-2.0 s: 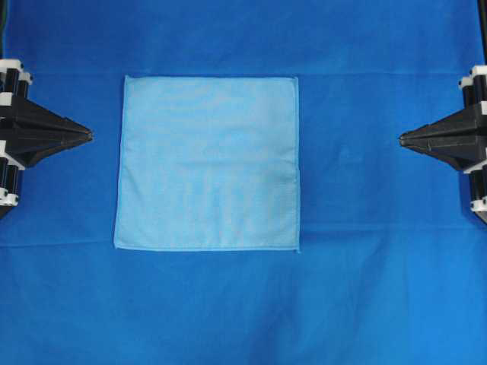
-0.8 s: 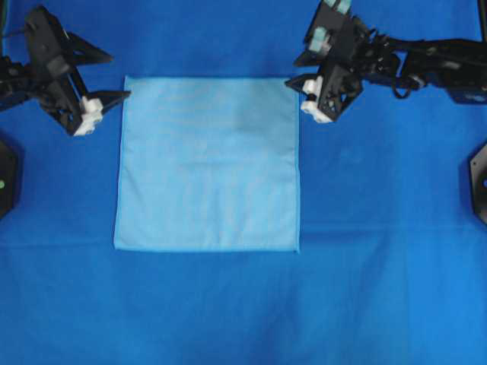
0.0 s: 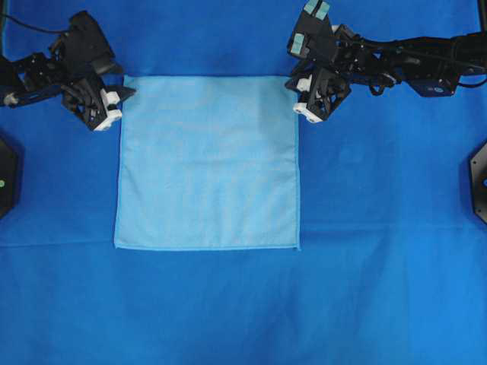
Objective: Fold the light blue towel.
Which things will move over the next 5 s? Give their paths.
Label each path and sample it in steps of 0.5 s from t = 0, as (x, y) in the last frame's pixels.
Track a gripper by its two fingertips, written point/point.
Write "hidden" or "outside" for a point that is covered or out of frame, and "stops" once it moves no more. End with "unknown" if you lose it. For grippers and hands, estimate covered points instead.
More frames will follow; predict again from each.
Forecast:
light blue towel: (208, 163) (208, 163) (208, 170) (208, 179) (208, 187) (207, 195) (207, 201) stops
robot's left gripper: (126, 69)/(138, 92) (131, 83)/(133, 88) (128, 73)/(130, 78) (128, 115)/(129, 121) (121, 192)/(121, 198) (121, 225)/(121, 231) (127, 226)/(126, 233) (130, 197)/(124, 245) (135, 141)/(137, 188) (132, 135)/(138, 177) (129, 149)/(132, 167)
robot's right gripper: (284, 88)/(294, 67) (286, 83)/(292, 72) (284, 72)/(290, 60) (283, 111)/(287, 99) (286, 192)/(289, 178) (289, 220)/(290, 206) (286, 229)/(290, 198) (279, 233)/(283, 188) (274, 169)/(286, 129) (273, 164)/(287, 127) (280, 165)/(290, 137)

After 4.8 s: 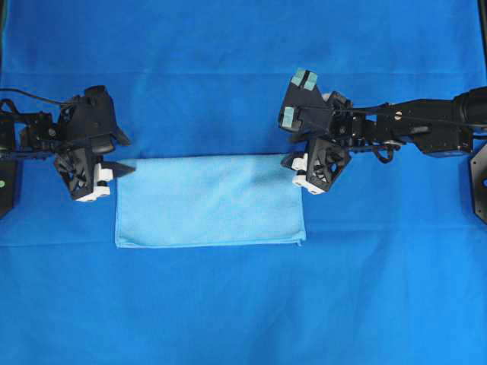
light blue towel: (209, 202) (210, 199) (212, 196) (218, 177) (224, 158) (247, 138) (264, 140) (282, 146) (301, 153) (292, 155) (276, 155)
robot's left gripper: (132, 141)/(137, 172) (126, 157)/(126, 163) (131, 158)/(131, 164) (123, 152)/(123, 159) (137, 168)/(136, 176) (224, 222)/(222, 230) (280, 234)/(278, 243) (345, 251)/(343, 259) (343, 253)/(341, 261) (261, 243)/(259, 250) (246, 241)/(245, 248)
robot's right gripper: (277, 169)/(290, 132) (282, 158)/(286, 146) (283, 153)/(287, 140) (288, 160)/(291, 145) (292, 115)/(297, 101) (269, 36)/(276, 22) (255, 27)/(261, 12) (313, 41)/(319, 26) (321, 53)/(327, 39) (258, 59)/(263, 46) (252, 61)/(257, 47)

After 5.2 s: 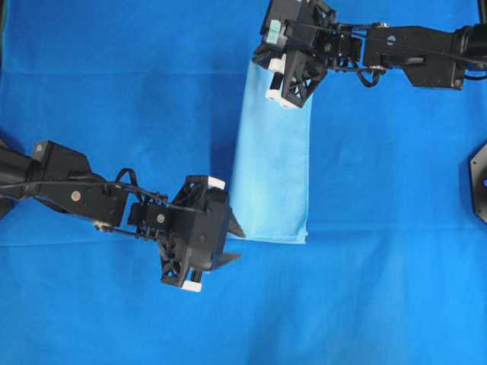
light blue towel: (273, 154) (268, 153) (265, 153) (265, 153) (265, 153) (265, 152) (265, 151) (265, 148) (267, 141) (267, 157) (266, 179)
robot's left gripper: (249, 234)/(243, 260) (238, 219)/(226, 269) (210, 164)/(204, 215) (178, 117)/(179, 169) (200, 73)/(211, 120) (221, 44)/(238, 82) (228, 52)/(238, 74) (232, 66)/(234, 73) (233, 56)/(235, 62) (234, 82)/(236, 89) (223, 174)/(223, 181)
robot's right gripper: (247, 67)/(256, 40) (255, 73)/(270, 31) (303, 116)/(316, 69) (330, 130)/(341, 84) (309, 92)/(327, 51) (292, 80)/(311, 46) (297, 81)/(311, 56) (301, 75)/(307, 63) (301, 61)/(308, 49) (302, 89)/(308, 75) (302, 158)/(305, 143)

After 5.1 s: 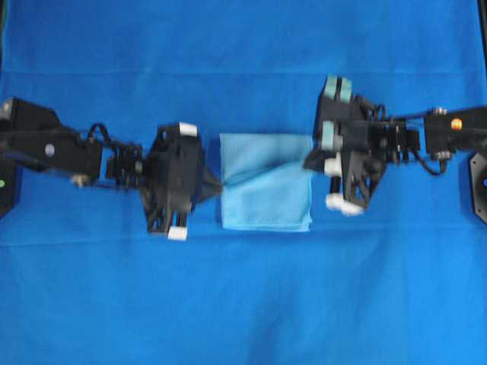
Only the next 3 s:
robot's left gripper: (223, 190)/(222, 198) (223, 212)/(222, 220) (230, 202)/(225, 233) (226, 194)/(220, 228) (171, 171)/(163, 211) (95, 148)/(88, 189) (75, 141)/(70, 179)
robot's right gripper: (302, 170)/(305, 155) (304, 200)/(306, 185) (298, 204)/(301, 186) (299, 225)/(304, 180) (340, 209)/(339, 156) (411, 179)/(410, 124) (415, 183)/(415, 133)

